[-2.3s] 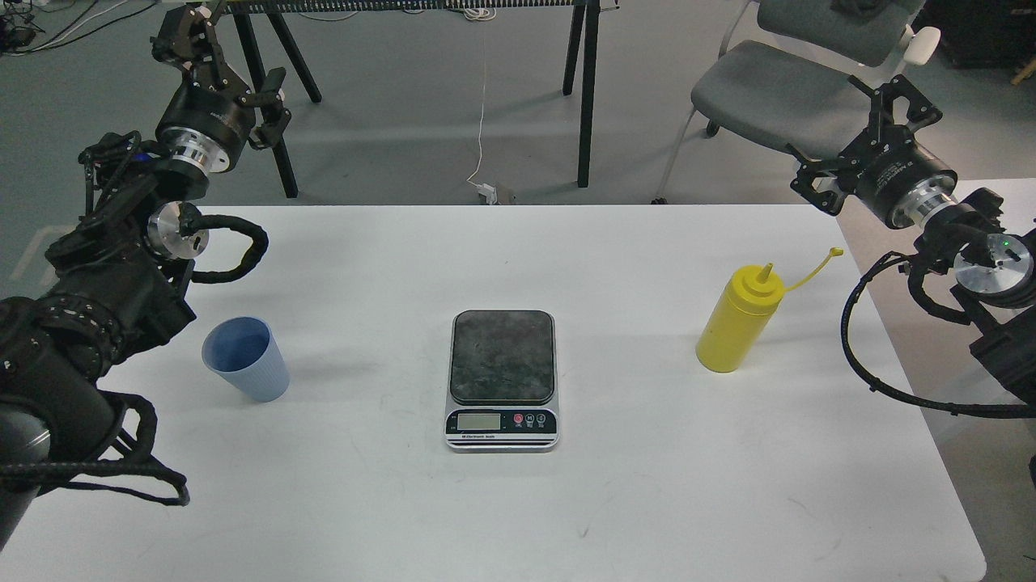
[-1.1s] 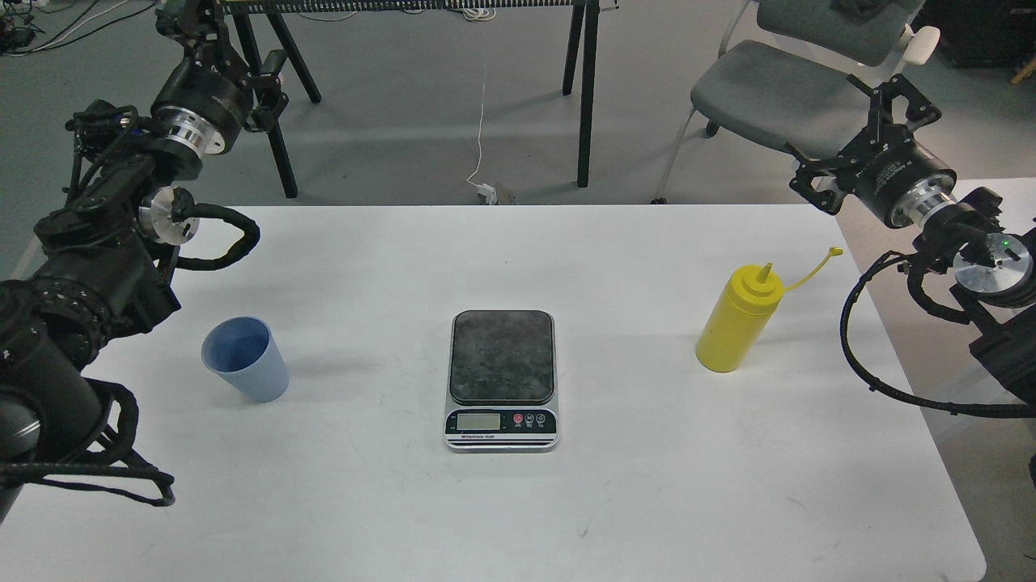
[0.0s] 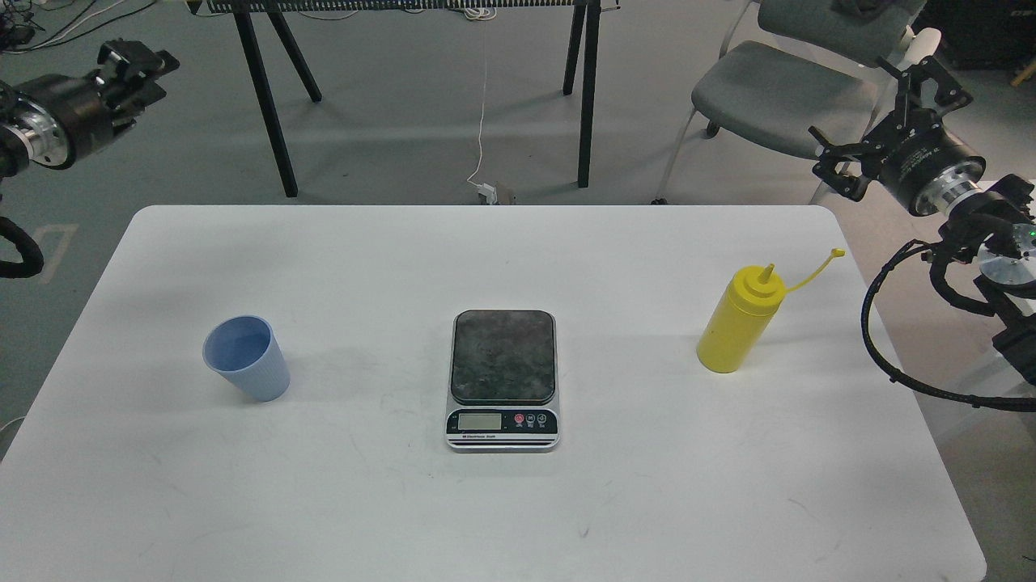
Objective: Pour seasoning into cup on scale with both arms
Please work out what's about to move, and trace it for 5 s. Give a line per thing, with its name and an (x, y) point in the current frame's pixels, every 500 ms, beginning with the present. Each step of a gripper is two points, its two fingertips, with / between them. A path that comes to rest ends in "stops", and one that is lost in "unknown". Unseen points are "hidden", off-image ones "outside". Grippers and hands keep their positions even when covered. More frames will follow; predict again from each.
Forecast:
blue plastic cup: (246, 359) (246, 359) (246, 359) (246, 359) (246, 359) (248, 357) (245, 358) (241, 361) (250, 344) (321, 284) (429, 284)
robot's left gripper: (175, 77)/(166, 93) (177, 151)/(160, 161) (225, 232)/(203, 236) (224, 303)/(200, 301) (229, 352)/(206, 351) (232, 347)/(208, 346) (226, 354)/(217, 353) (217, 353)/(217, 353) (217, 346)/(217, 346) (301, 271)/(301, 271) (425, 262)/(425, 262)
robot's right gripper: (883, 60)/(820, 123) (878, 75)/(819, 138) (874, 78)/(816, 141) (875, 78)/(817, 141) (875, 76)/(816, 139) (873, 75)/(815, 139) (873, 75)/(815, 139) (873, 76)/(815, 140) (873, 76)/(815, 140) (874, 77)/(816, 140) (897, 75)/(837, 139)

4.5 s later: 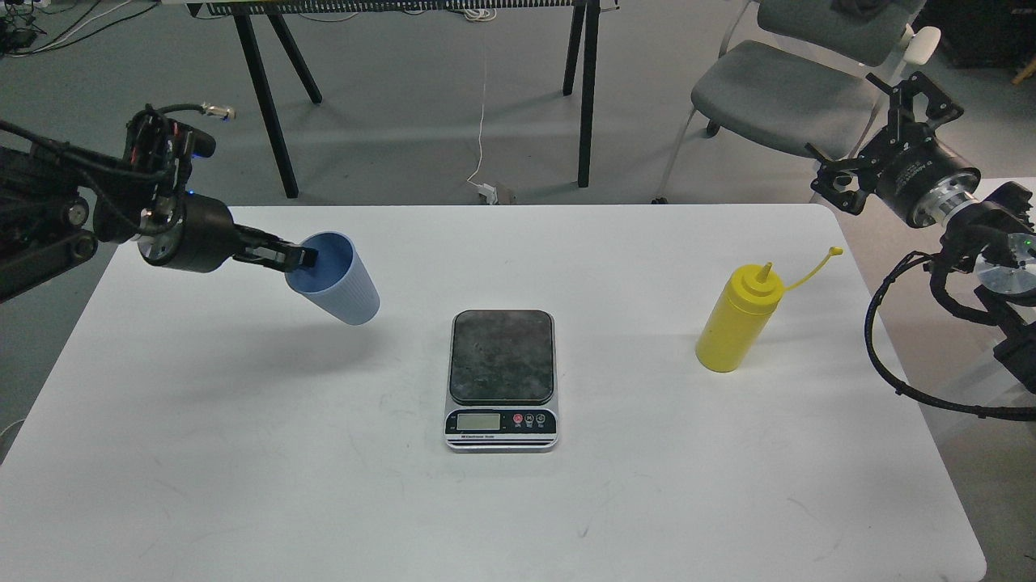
blue plastic cup: (333, 278) (438, 285) (485, 295) (502, 311) (502, 319) stops
robot's left gripper: (314, 263)/(314, 263) (432, 265)/(432, 265) (482, 274)/(482, 274) (501, 285)/(500, 284) (492, 300)/(491, 298) (498, 301)/(493, 296) (507, 302)/(491, 288) (513, 215)/(478, 201) outside (160, 58)/(197, 108) (175, 73)/(211, 122)
robot's right gripper: (874, 77)/(816, 140) (897, 75)/(837, 139) (895, 77)/(835, 141) (893, 82)/(834, 146) (887, 87)/(829, 149) (888, 90)/(830, 152) (887, 90)/(829, 153) (887, 91)/(829, 153) (920, 82)/(857, 144) outside (994, 299)/(917, 328)

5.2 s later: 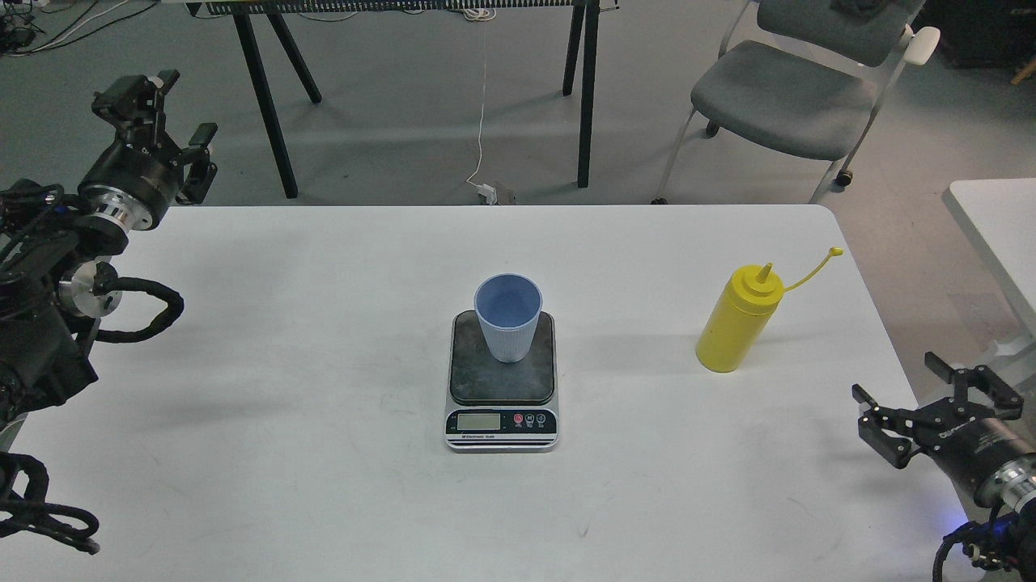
yellow squeeze bottle: (740, 318) (740, 318) (740, 318) (740, 318) (740, 318) (740, 318) (740, 311) (783, 220) (711, 73) (565, 55) (449, 67)
robot's left gripper: (176, 76)/(211, 125) (174, 81)/(209, 130) (168, 79)/(204, 129) (165, 73)/(201, 123) (165, 75)/(202, 125) (164, 78)/(200, 128) (165, 78)/(201, 128) (158, 69)/(196, 120) (158, 52)/(198, 103) (168, 47)/(208, 99) (174, 50)/(214, 101)
robot's right gripper: (919, 368)/(852, 395) (852, 366)/(789, 393) (823, 342)/(761, 368) (798, 322)/(737, 347) (773, 300)/(712, 325) (761, 288)/(715, 306) (754, 283)/(715, 300) (790, 186)/(754, 214) (696, 6)/(693, 49) (479, 99)/(512, 104) (416, 111)/(451, 92)

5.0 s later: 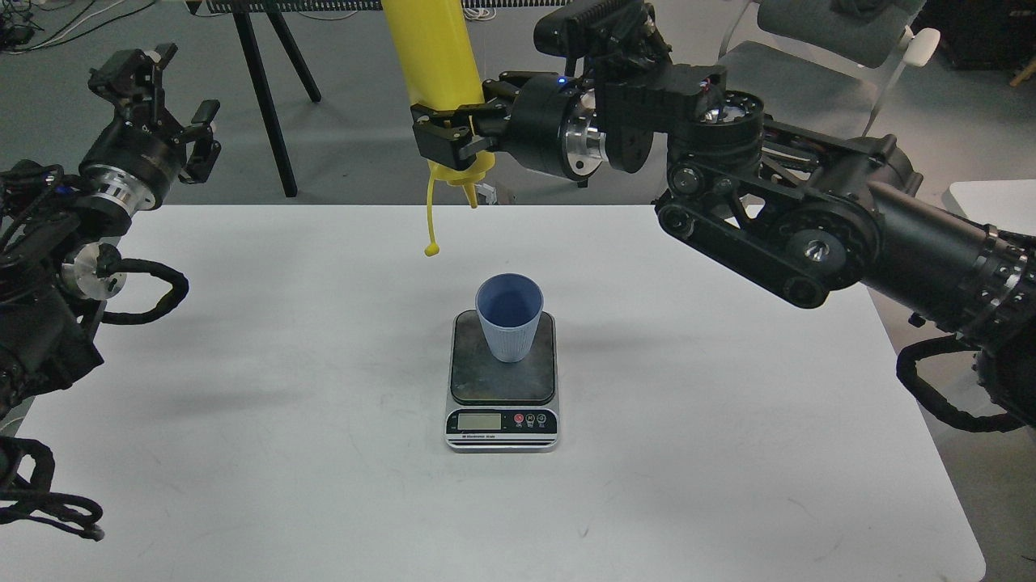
yellow squeeze bottle: (439, 68) (429, 78) (424, 89) (466, 123) (498, 168) (581, 61) (746, 117) (860, 215) (827, 280) (809, 319) (803, 341)
robot's left gripper: (174, 50)/(214, 102) (186, 53)/(224, 104) (183, 51)/(222, 102) (179, 50)/(219, 101) (179, 52)/(219, 103) (180, 44)/(220, 96) (191, 33)/(231, 86) (199, 42)/(237, 93) (195, 45)/(233, 97) stops
robot's right gripper: (410, 115)/(445, 96) (388, 148)/(417, 112) (411, 140)/(439, 105) (460, 176)/(486, 142) (482, 219)/(506, 187) (568, 46)/(599, 53) (754, 67)/(724, 112) (878, 186)/(834, 205) (836, 260)/(797, 267) (831, 303)/(792, 308) (826, 316)/(782, 321)

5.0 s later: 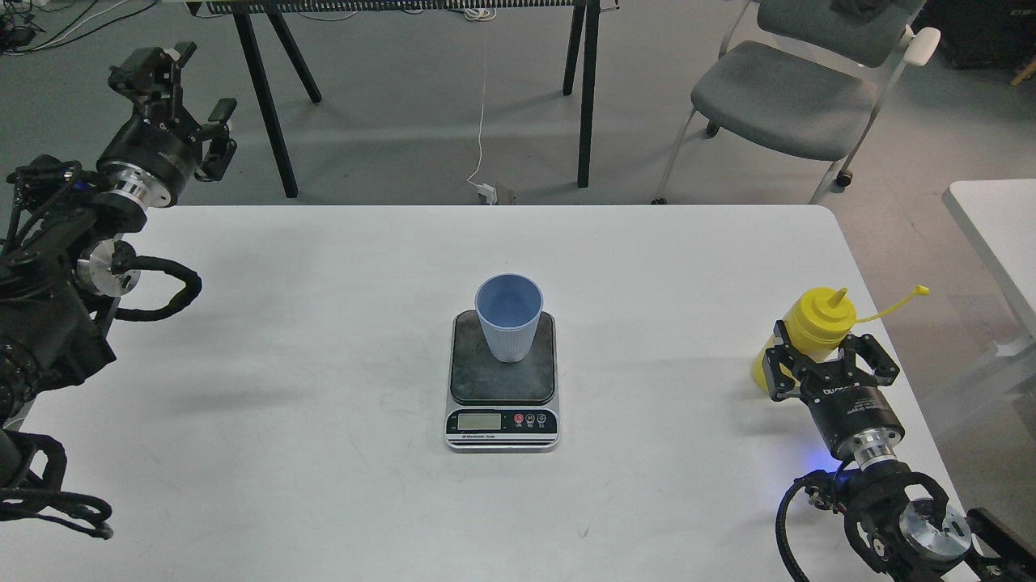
yellow squeeze bottle: (803, 341) (806, 343) (810, 345) (815, 346) (824, 345) (818, 351) stops
robot's left gripper: (194, 49)/(232, 100) (196, 50)/(233, 101) (198, 56)/(236, 107) (200, 58)/(238, 109) (200, 58)/(238, 109) (200, 55)/(238, 107) (197, 53)/(235, 105) (199, 53)/(237, 105) (220, 51)/(257, 103) (239, 47)/(276, 99) (250, 23)/(288, 77)
robot's right gripper: (826, 316)/(782, 321) (836, 320)/(770, 330) (841, 327)/(772, 336) (870, 325)/(799, 334) (860, 333)/(790, 343) (846, 363)/(778, 374) (859, 383)/(789, 395) (954, 373)/(877, 395) outside outside/(862, 28) (759, 59)/(690, 99)

